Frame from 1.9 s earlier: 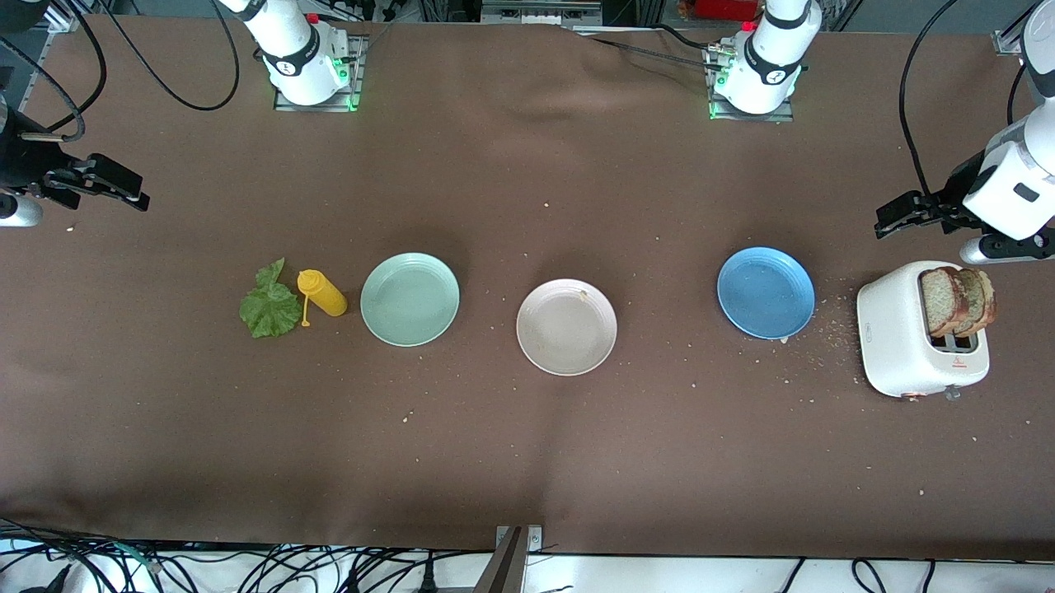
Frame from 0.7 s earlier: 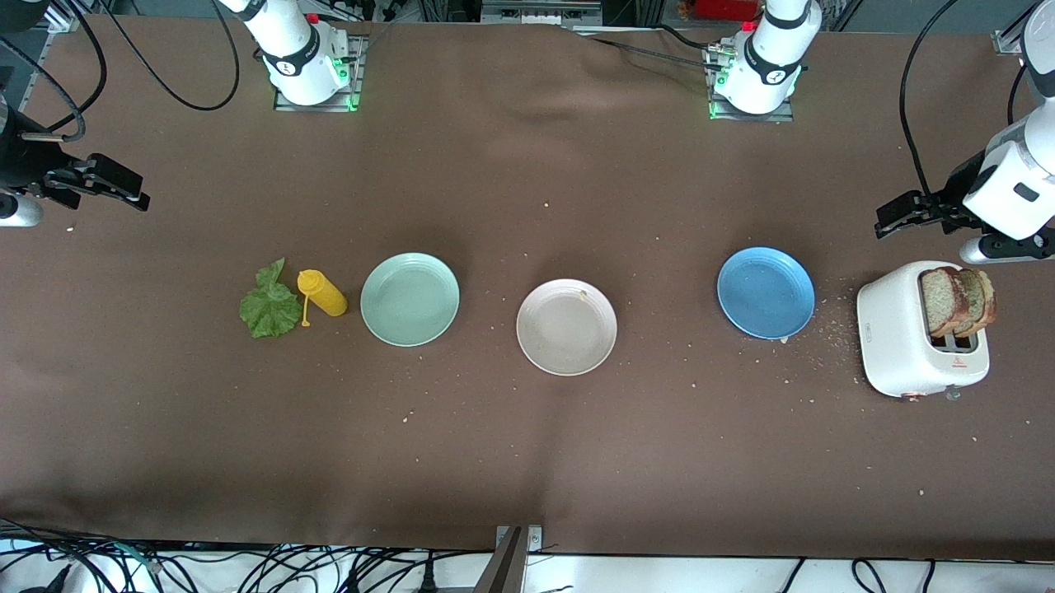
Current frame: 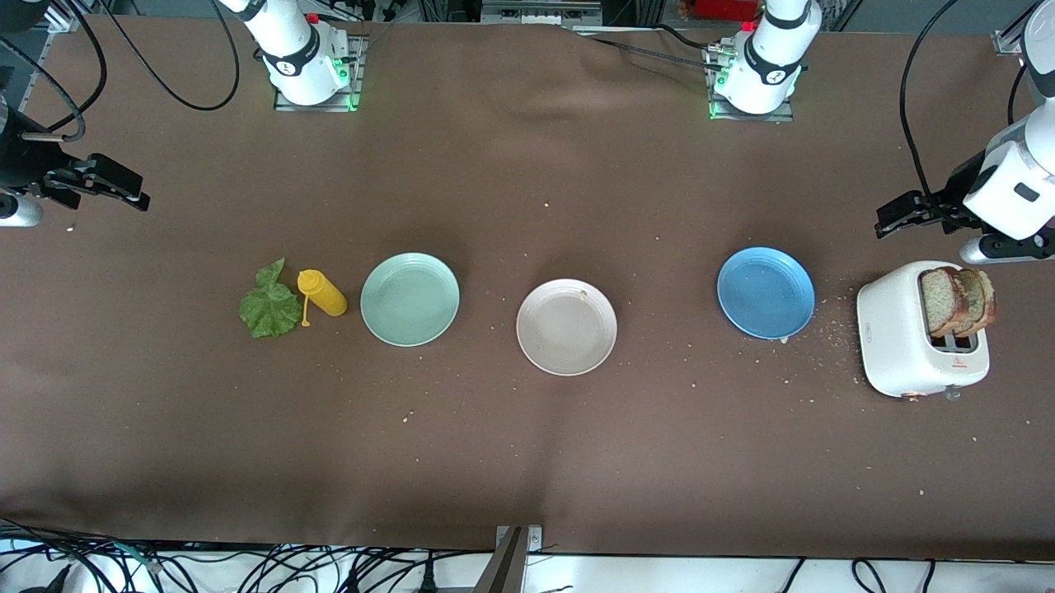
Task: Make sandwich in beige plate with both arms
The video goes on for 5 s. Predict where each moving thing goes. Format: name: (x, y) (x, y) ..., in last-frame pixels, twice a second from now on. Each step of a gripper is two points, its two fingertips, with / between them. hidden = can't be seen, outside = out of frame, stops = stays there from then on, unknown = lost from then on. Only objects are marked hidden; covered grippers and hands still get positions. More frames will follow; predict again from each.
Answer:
robot's left gripper: (879, 231)/(941, 227) (879, 231)/(941, 227) (879, 231)/(941, 227) (879, 231)/(941, 227) (879, 231)/(941, 227) (879, 231)/(941, 227) (880, 232)/(942, 227) (881, 231)/(943, 228) (899, 245)/(961, 243) (924, 279)/(982, 277) (912, 300)/(965, 298)

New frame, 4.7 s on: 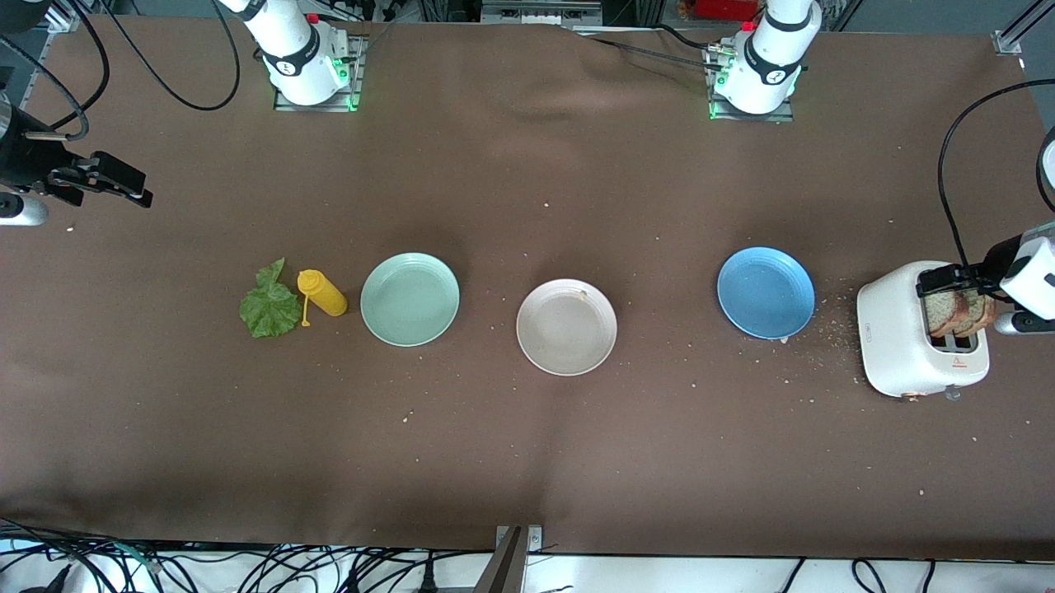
bread slice: (943, 301) (943, 301) (943, 301) (943, 301) (943, 301) (936, 303) (850, 296) (765, 290) (681, 284) (636, 294) (591, 303)
robot's left gripper: (921, 290)/(976, 288) (912, 302)/(964, 299) (921, 302)/(975, 300) (920, 303)/(973, 301) (921, 306)/(955, 305) (938, 306)/(944, 306) (981, 302)/(987, 302) (860, 293)/(865, 294) (692, 285)/(694, 286) (597, 293)/(600, 294) (557, 303)/(561, 304)

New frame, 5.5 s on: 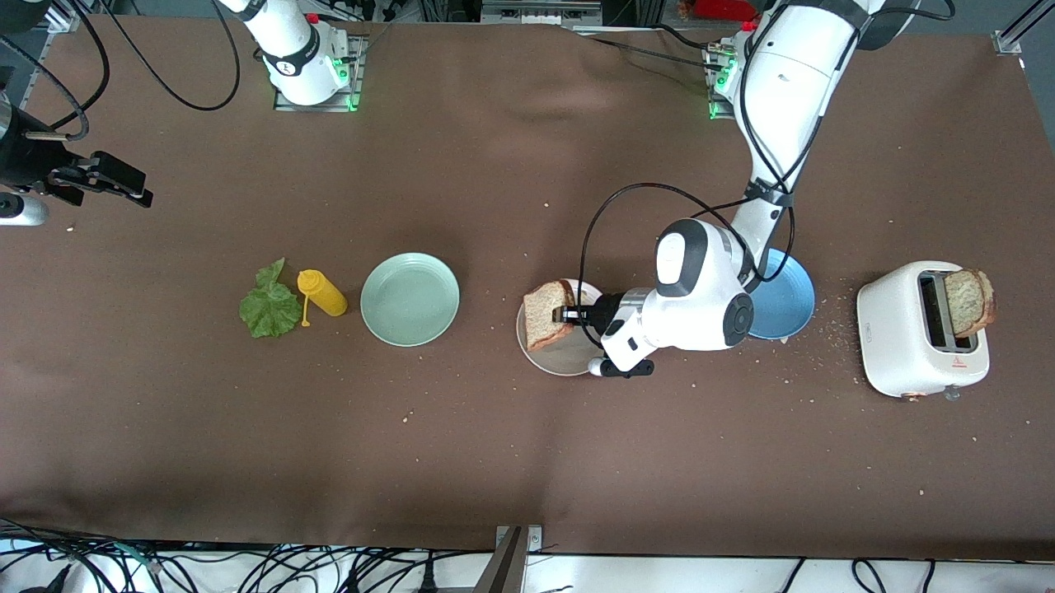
bread slice: (547, 313) (559, 320) (570, 326) stops
robot's left gripper: (552, 314)/(555, 314) (555, 321)/(572, 321) (601, 345)/(638, 344) (730, 353)/(773, 351) (837, 336)/(885, 335) (884, 317)/(940, 317) (867, 253)/(930, 256) stops
robot's right gripper: (83, 200)/(146, 201) (83, 200)/(146, 201) (83, 200)/(146, 201) (91, 201)/(154, 203) (113, 208)/(173, 207) (127, 240)/(176, 216) (165, 288)/(191, 249) (205, 299)/(215, 256) (231, 306)/(234, 260) (275, 317)/(277, 274) (306, 309)/(304, 265)

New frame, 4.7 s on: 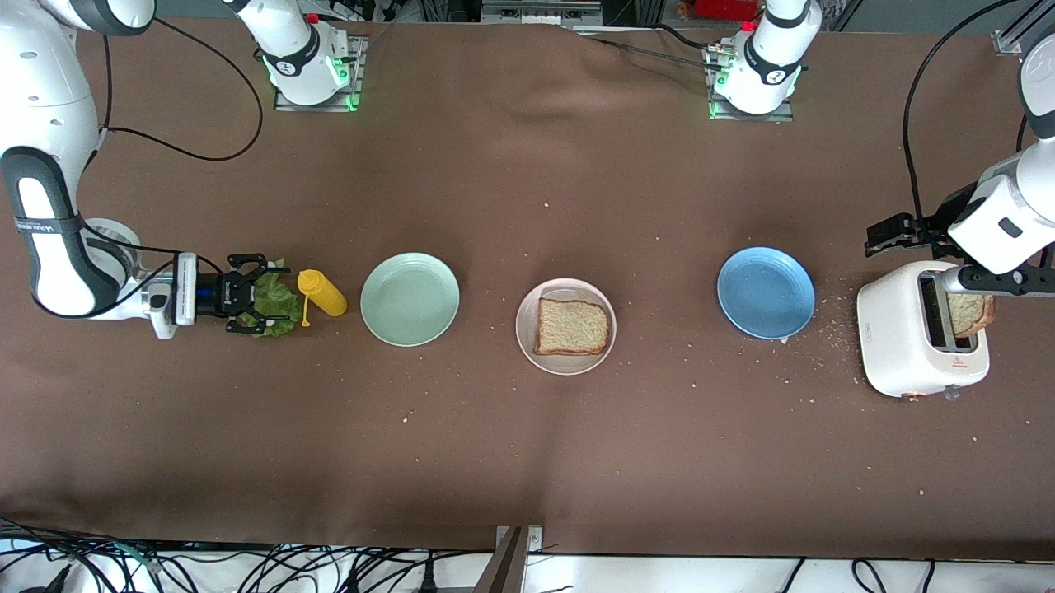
yellow mustard bottle: (321, 293) (322, 293) (323, 292) (317, 295) (339, 307) (402, 318) (446, 285) (474, 271) (474, 273) (442, 280) (430, 308)
robot's right gripper: (290, 315)/(290, 272) (317, 309)/(315, 266) (329, 299)/(328, 276) (321, 297)/(320, 285) (337, 305)/(337, 302) (399, 315)/(399, 312) (457, 293)/(458, 290) (487, 276)/(488, 274) (481, 281)/(481, 279) (462, 289)/(463, 287) (429, 309)/(429, 306)

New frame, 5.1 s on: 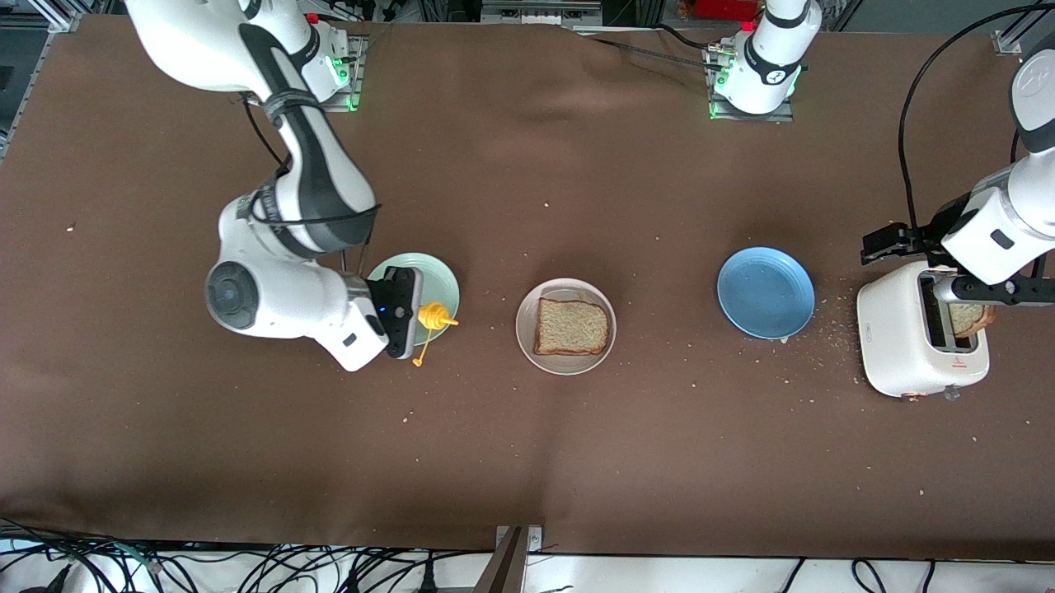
yellow mustard bottle: (429, 315) (330, 311) (308, 298) (322, 297) stops
robot's right gripper: (420, 313)/(420, 310) (332, 309)/(332, 306) (316, 294)/(315, 291) (326, 292)/(325, 290) (333, 294)/(331, 286) (306, 311)/(297, 274) (258, 313)/(251, 272) (240, 324)/(245, 286) (223, 338)/(242, 306) (237, 326)/(258, 303) (254, 309)/(258, 305)

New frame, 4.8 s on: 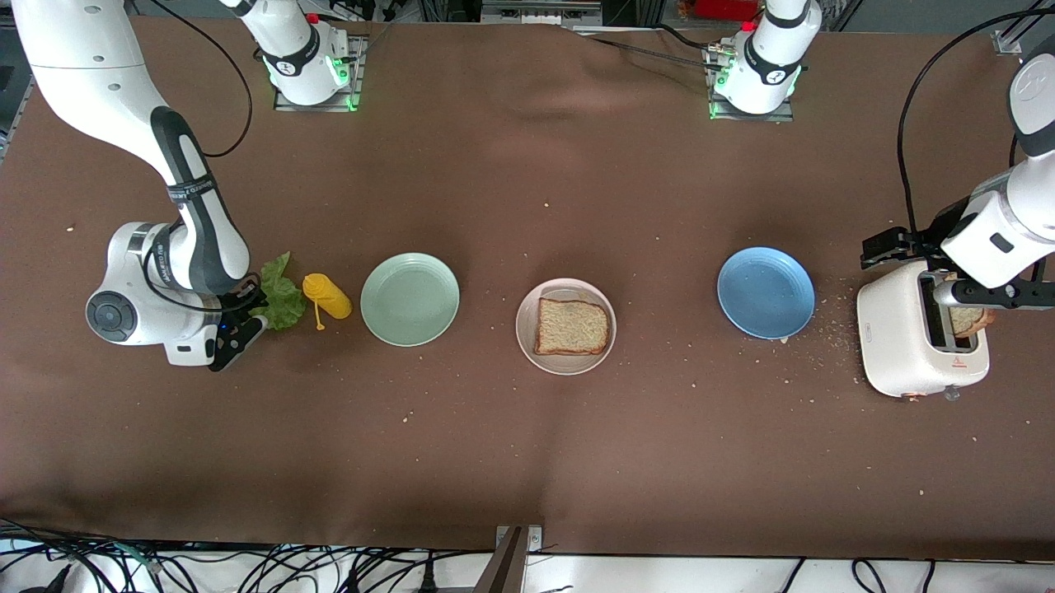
green lettuce leaf: (275, 296) (276, 290) (272, 286) (257, 291) (240, 286) (283, 262) (331, 241) hidden hidden (557, 310) (564, 324)
robot's right gripper: (247, 317)/(261, 302) (259, 305)/(260, 304) (250, 303)/(250, 303) (241, 303)/(241, 303) (216, 293)/(216, 293) (228, 261)/(228, 260) (346, 233)/(347, 232) (472, 250)/(472, 250) (539, 287)/(539, 287) (561, 307)/(561, 306) (562, 319)/(567, 307)

